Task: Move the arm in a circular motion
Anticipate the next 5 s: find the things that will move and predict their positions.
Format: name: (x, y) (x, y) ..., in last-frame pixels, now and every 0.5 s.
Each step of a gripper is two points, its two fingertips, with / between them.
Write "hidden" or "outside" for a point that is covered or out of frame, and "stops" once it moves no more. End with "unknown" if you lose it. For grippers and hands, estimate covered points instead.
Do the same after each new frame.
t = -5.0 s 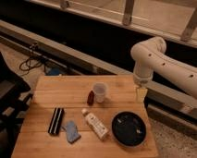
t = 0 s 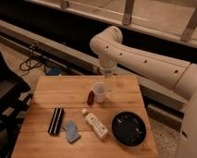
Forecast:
robot's right gripper: (109, 91)/(108, 74) (109, 92)/(107, 74) (108, 92)/(106, 74) (107, 92)/(106, 73) (107, 82)/(108, 66) (116, 78)/(119, 62) (121, 80)/(124, 64) (118, 84)/(122, 67) (115, 89)/(119, 71) (109, 90)/(114, 71) (106, 89)/(110, 71)

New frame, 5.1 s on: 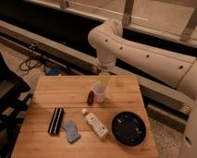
robot's right gripper: (104, 88)/(108, 70) (97, 82)/(103, 66) (112, 82)/(120, 67) (134, 86)/(146, 73) (149, 90)/(161, 77) (141, 95)/(153, 80) (130, 97)/(142, 82) (118, 94)/(129, 79) (112, 90)/(122, 75) (113, 89)/(124, 74) (110, 91)/(122, 75)

